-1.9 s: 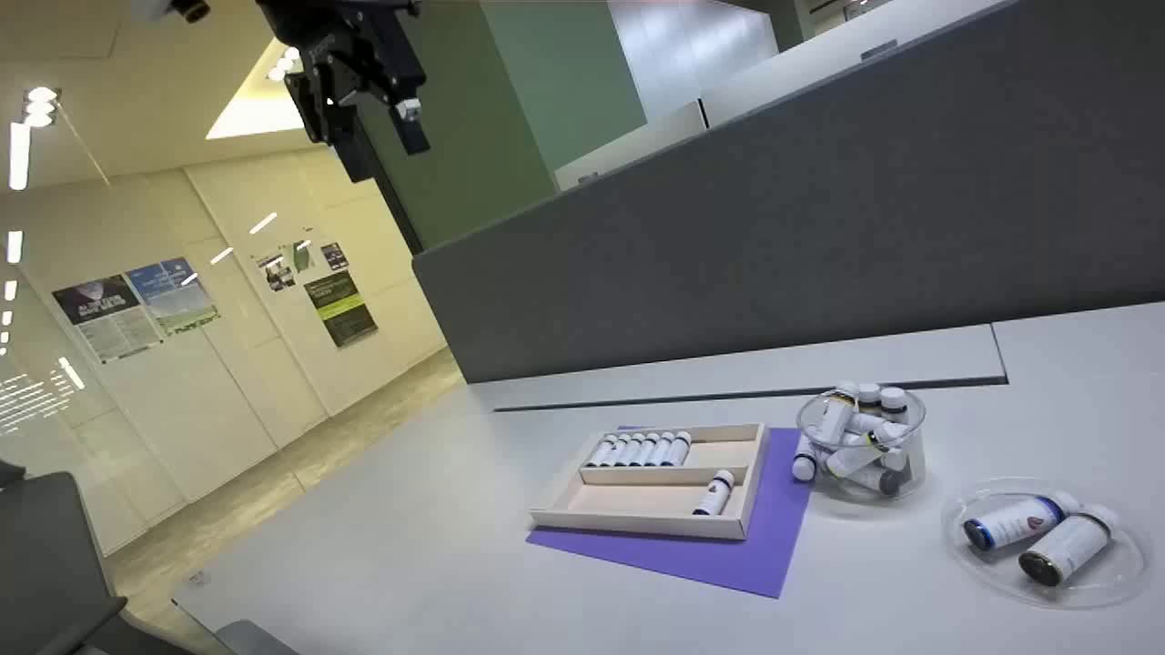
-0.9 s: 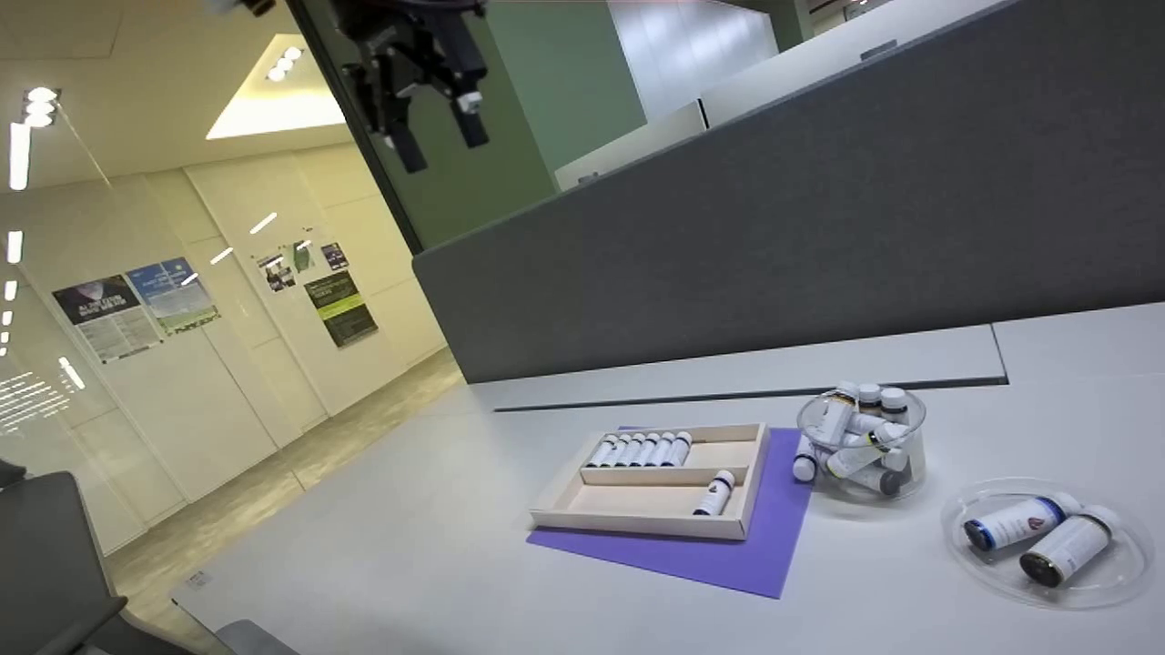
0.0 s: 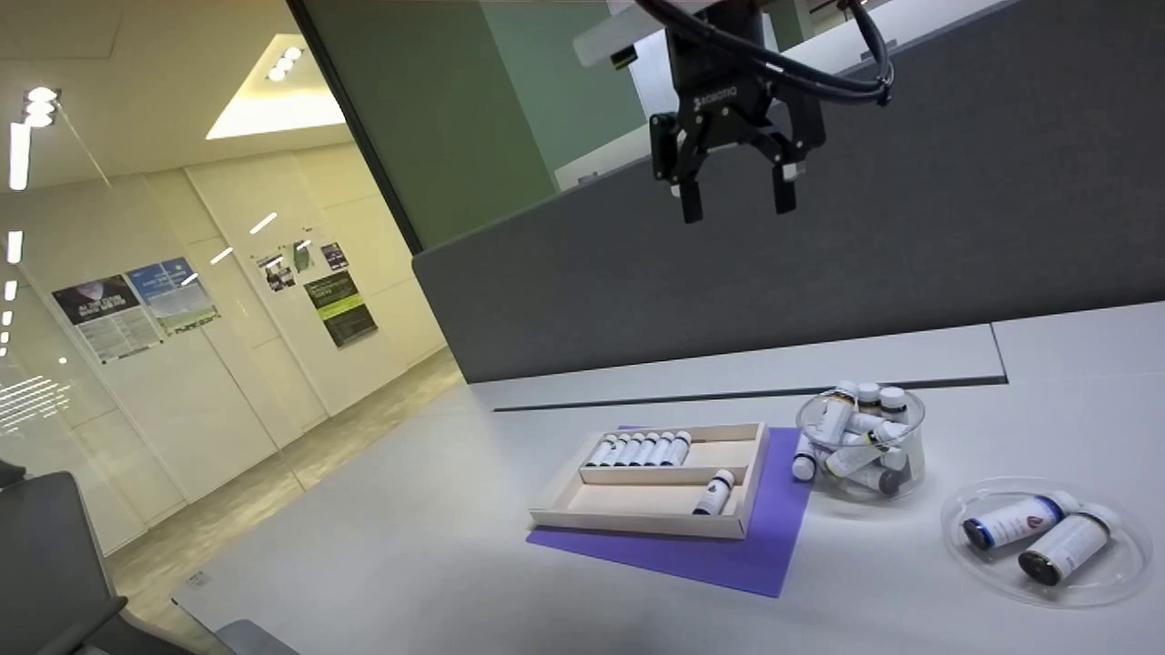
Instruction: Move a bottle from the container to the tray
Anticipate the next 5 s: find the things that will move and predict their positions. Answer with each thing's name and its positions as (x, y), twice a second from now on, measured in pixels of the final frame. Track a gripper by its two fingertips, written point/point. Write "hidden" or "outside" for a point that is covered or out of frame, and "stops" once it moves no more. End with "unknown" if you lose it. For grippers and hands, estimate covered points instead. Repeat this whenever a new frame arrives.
small white-labelled bottle: (836, 415) (836, 415) (836, 415) (836, 415) (836, 415) (836, 415) (836, 415) (833, 411) (798, 362) (762, 312) (690, 336)
gripper: (785, 210)/(699, 221) (773, 202)/(689, 214) (815, 212)/(728, 222) (878, 292)/(791, 284) (904, 352)/(818, 333) (906, 380)/(823, 357) (902, 407)/(822, 382) (874, 417)/(828, 403) (850, 396)/(834, 391) (791, 304)/(776, 301) (705, 319)/(692, 317)

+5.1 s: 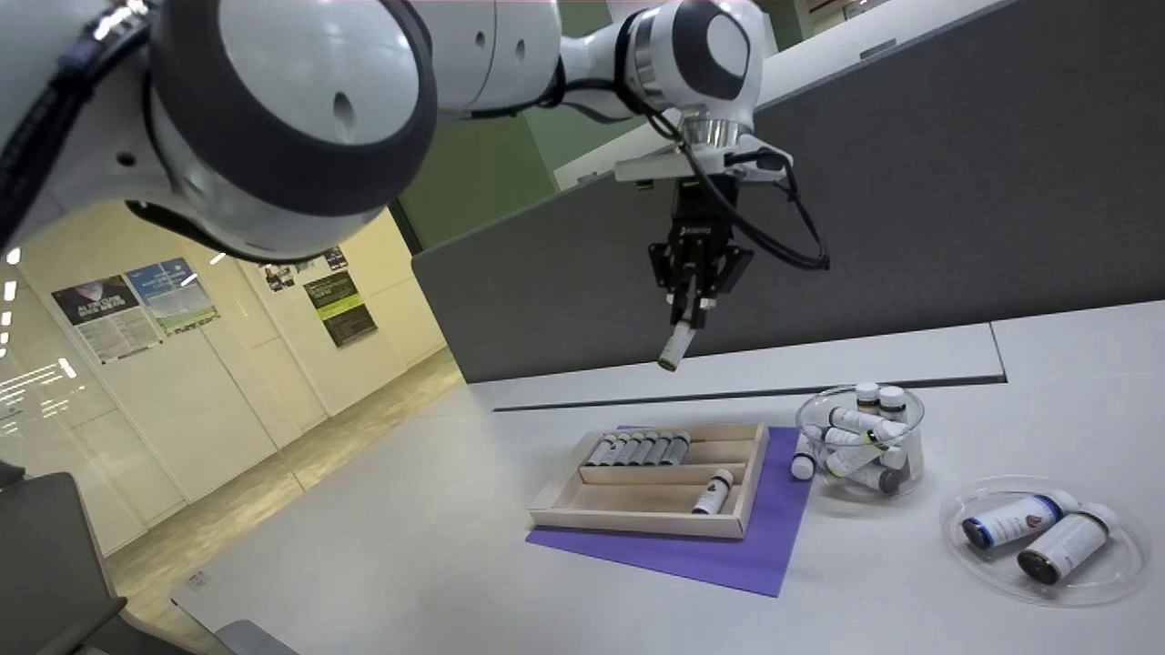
small white-labelled bottle: (679, 342) (623, 412) (599, 446) (595, 467) (599, 482) (599, 486) stops
gripper: (695, 329)/(682, 327) (637, 398)/(625, 396) (613, 431)/(600, 430) (608, 452)/(596, 452) (611, 467)/(598, 467) (612, 470)/(598, 470) (626, 465)/(583, 466) (638, 446)/(590, 447) (636, 428)/(624, 429) (626, 434)/(626, 434) (609, 444)/(609, 444)

